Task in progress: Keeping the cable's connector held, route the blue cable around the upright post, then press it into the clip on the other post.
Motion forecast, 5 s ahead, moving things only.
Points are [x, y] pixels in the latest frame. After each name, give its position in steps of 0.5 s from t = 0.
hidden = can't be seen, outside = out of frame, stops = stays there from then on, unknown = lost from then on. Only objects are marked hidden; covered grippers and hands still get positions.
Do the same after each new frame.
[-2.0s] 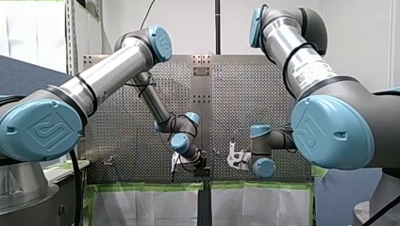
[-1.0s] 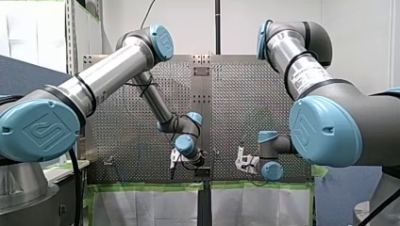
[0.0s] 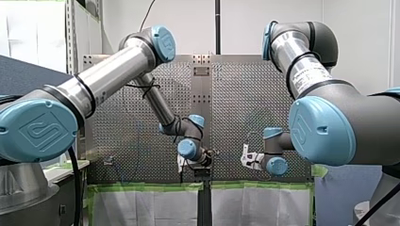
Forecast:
thin blue cable: [149, 150] [155, 171] [172, 190] stops
robot's left gripper: [210, 161] [211, 165] [211, 164] [211, 163] [212, 158] [213, 164] [214, 157] [214, 153] [208, 155] stops

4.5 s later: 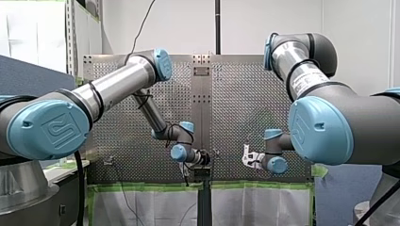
robot's left gripper: [210, 159] [208, 158] [204, 159] [201, 163] [207, 161] [206, 158] [205, 165] [214, 157] [216, 156] [216, 157] [209, 150]

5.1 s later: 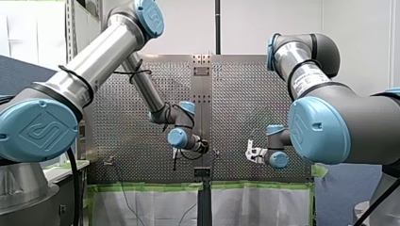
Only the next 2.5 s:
robot's left gripper: [208, 147] [202, 133] [197, 122] [189, 120] [186, 118] [186, 118]

